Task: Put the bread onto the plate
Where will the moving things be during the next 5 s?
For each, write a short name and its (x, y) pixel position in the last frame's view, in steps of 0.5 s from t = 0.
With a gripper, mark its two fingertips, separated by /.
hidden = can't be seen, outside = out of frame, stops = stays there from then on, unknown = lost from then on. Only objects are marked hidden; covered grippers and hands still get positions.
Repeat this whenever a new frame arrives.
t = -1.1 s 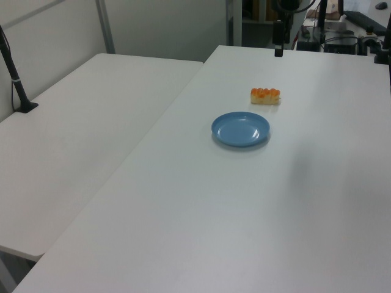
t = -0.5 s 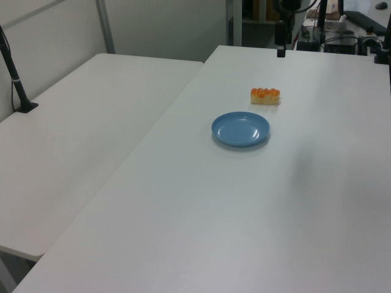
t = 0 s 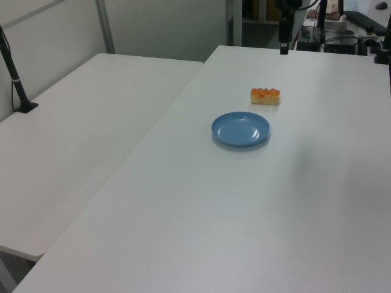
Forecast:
orange-topped bread: (265, 96) (265, 96) (265, 96) (265, 96) (265, 96) (264, 95) (264, 94) (259, 88) (245, 92) (239, 117) (238, 124)
gripper: (288, 42)/(284, 54) (289, 40)/(284, 52) (276, 69)/(271, 81) (274, 83)/(270, 96) (273, 87)/(269, 100) (271, 92)/(268, 102) (269, 94)/(267, 100) (264, 89)/(262, 94) (248, 93)/(246, 98) (245, 119)/(243, 125) (243, 124)/(241, 131)

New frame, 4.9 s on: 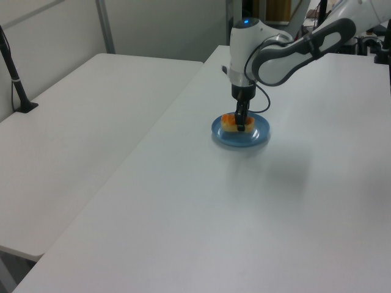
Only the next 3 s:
gripper: (243, 123)/(241, 130) (243, 125)/(239, 136) (241, 110)/(236, 125) (262, 73)/(255, 88) (284, 47)/(277, 62) stops

